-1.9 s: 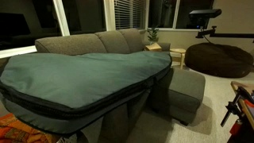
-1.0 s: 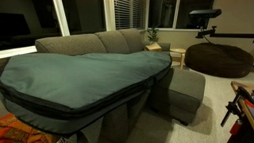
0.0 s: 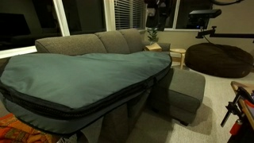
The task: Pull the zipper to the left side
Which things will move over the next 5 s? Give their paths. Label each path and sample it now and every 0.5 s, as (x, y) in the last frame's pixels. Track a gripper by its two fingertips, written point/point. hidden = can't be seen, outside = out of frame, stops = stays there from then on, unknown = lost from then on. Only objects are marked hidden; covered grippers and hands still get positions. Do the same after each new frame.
gripper: (159, 30)/(150, 27) (161, 40)/(150, 43) (165, 48)/(154, 53) (169, 55)/(157, 61) (169, 58)/(158, 64) (168, 63)/(156, 71) (165, 80)/(153, 89) (160, 80)/(147, 88) (160, 81)/(147, 89) (162, 78)/(151, 87) (163, 76)/(154, 84)

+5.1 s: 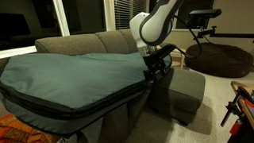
gripper: (163, 76)/(154, 84) (164, 75)/(156, 83) (162, 78)/(155, 85) (159, 78)/(152, 84) (156, 80)/(148, 86) (156, 83)/(148, 88) (156, 84)/(149, 89) (155, 87)/(150, 91) (154, 86)/(149, 90) (153, 86)/(147, 91) (152, 88)/(147, 91)

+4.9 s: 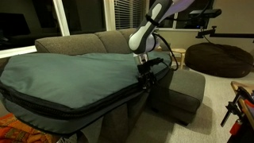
black zipper pull: (149, 86) (149, 86) (149, 87) (148, 87) (146, 88) (144, 88) (142, 89) (141, 90) (140, 91) (138, 92) (136, 93)
gripper: (153, 87)/(147, 91) (151, 90)/(148, 92) (150, 91)/(150, 91) (149, 90)/(149, 91) (147, 91)/(147, 92) (146, 92)/(146, 92) (145, 93)/(144, 94) (143, 94)/(143, 94) (142, 95)/(141, 95) (140, 96)/(139, 97) (137, 97)/(137, 97)

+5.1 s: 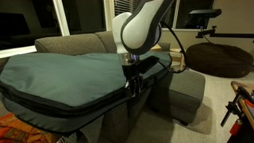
black zipper pull: (135, 93) (134, 95) (133, 95) (131, 97) (130, 98) (129, 99) (127, 101) (125, 102) (123, 104) (116, 109) (110, 113)
gripper: (137, 97)/(136, 98) (136, 98)/(135, 99) (135, 98)/(134, 99) (134, 99)/(133, 100) (133, 100)/(132, 101) (131, 101)/(131, 102) (130, 103)/(129, 104) (128, 104)/(127, 106) (126, 106)/(125, 107) (119, 111)/(118, 112) (114, 115)/(113, 116)

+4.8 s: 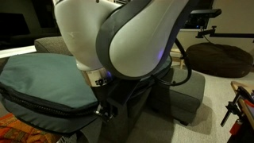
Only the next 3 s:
black zipper pull: (111, 112) (108, 114) (105, 116) (102, 118) (98, 119) (96, 118) (95, 118)
gripper: (116, 114)/(115, 115) (114, 116)/(113, 117) (112, 117)/(111, 119) (109, 119)/(108, 121) (106, 121)/(105, 123) (107, 116)/(101, 123) (107, 116)/(101, 123)

